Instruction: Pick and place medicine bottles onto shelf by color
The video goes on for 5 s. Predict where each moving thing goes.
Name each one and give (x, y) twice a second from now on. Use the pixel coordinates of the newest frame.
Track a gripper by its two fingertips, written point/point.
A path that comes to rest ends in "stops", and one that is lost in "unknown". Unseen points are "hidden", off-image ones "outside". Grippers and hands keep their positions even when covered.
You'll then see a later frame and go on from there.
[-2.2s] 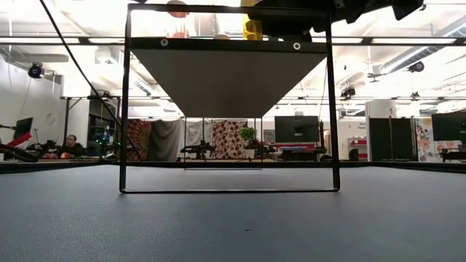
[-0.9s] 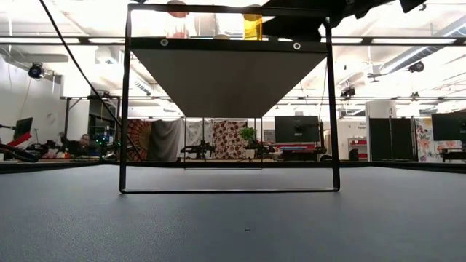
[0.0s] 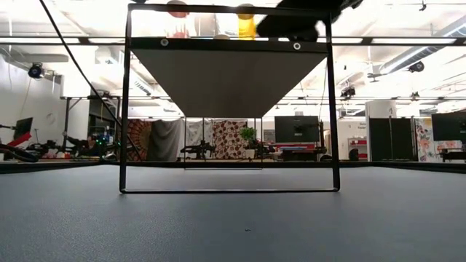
yellow pill bottle: (247, 24) (223, 23) stops
robot's left gripper: outside outside outside outside (177, 0)/outside outside outside outside outside outside outside
robot's right gripper: (250, 36)/(250, 36) (230, 40)/(230, 40) (246, 38)/(246, 39) (253, 36)/(253, 36) (254, 37)/(254, 37) (257, 39)/(257, 39) (260, 33)/(260, 33) (265, 33)/(265, 33) (269, 18)/(269, 18) outside (239, 13)/(239, 13)

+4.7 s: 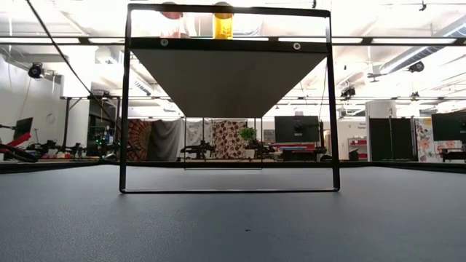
robot's right gripper: outside (237, 25)/(237, 25) (233, 31)/(235, 35) (226, 54)/(227, 54) (220, 85)/(220, 85) (219, 85)/(219, 85) (221, 85)/(221, 85) (219, 89)/(219, 89) (219, 88)/(219, 88) (219, 91)/(219, 91) (220, 93)/(220, 93)

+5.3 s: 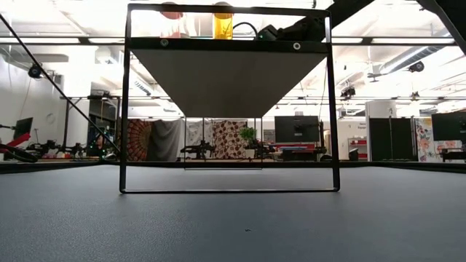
robot's left gripper: outside outside outside outside outside outside (154, 1)/(154, 1) (155, 5)/(155, 5) outside (181, 25)/(181, 25) (190, 38)/(190, 38)
robot's right gripper: (221, 93)/(221, 93) (236, 81)/(236, 82) (226, 82)/(226, 82) (223, 84)/(223, 84) (234, 68)/(234, 68) (264, 39)/(264, 39) (251, 40)/(251, 40) (242, 29)/(242, 29) outside (225, 3)/(225, 3) (227, 6)/(227, 6)

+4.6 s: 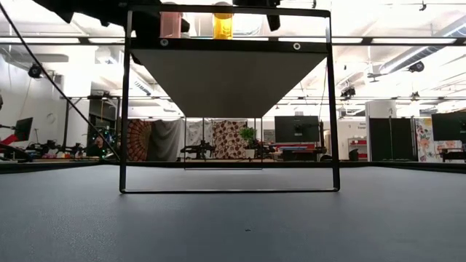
robot's left gripper: (184, 26)/(184, 26) (190, 39)/(190, 39) (190, 35)/(190, 35) (166, 39)/(166, 39) (170, 63)/(170, 63) (166, 44)/(166, 44) (164, 37)/(164, 37) (160, 32)/(160, 32) (159, 37)/(159, 37) (159, 40)/(159, 40) (157, 40)/(157, 40)
robot's right gripper: (225, 6)/(225, 6) (227, 7)/(227, 7) (228, 10)/(228, 10) (246, 50)/(246, 50) (244, 81)/(244, 81) (242, 65)/(242, 65) (236, 51)/(236, 51) (230, 46)/(230, 46) (231, 51)/(231, 51) (213, 55)/(213, 55) (195, 58)/(195, 58)

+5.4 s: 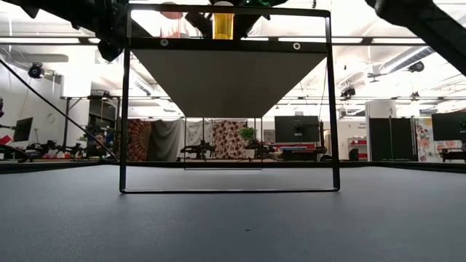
robot's right gripper: (191, 72)/(191, 72) (193, 79)/(193, 79) (193, 83)/(193, 83) (192, 81)/(192, 81) (188, 70)/(188, 70) (186, 81)/(186, 81) (190, 83)/(190, 83) (190, 76)/(190, 76) (191, 55)/(191, 55) (191, 43)/(191, 43) (207, 49)/(207, 49)

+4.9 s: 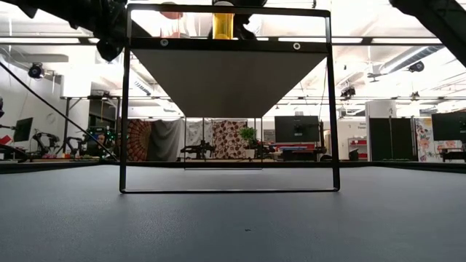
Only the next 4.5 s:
robot's right gripper: (201, 46)/(201, 46) (233, 61)/(233, 61) (235, 65)/(235, 65) (218, 76)/(218, 76) (218, 83)/(218, 83) (219, 84)/(219, 84) (214, 80)/(214, 80) (235, 81)/(235, 81) (228, 89)/(228, 89) (225, 88)/(225, 88)

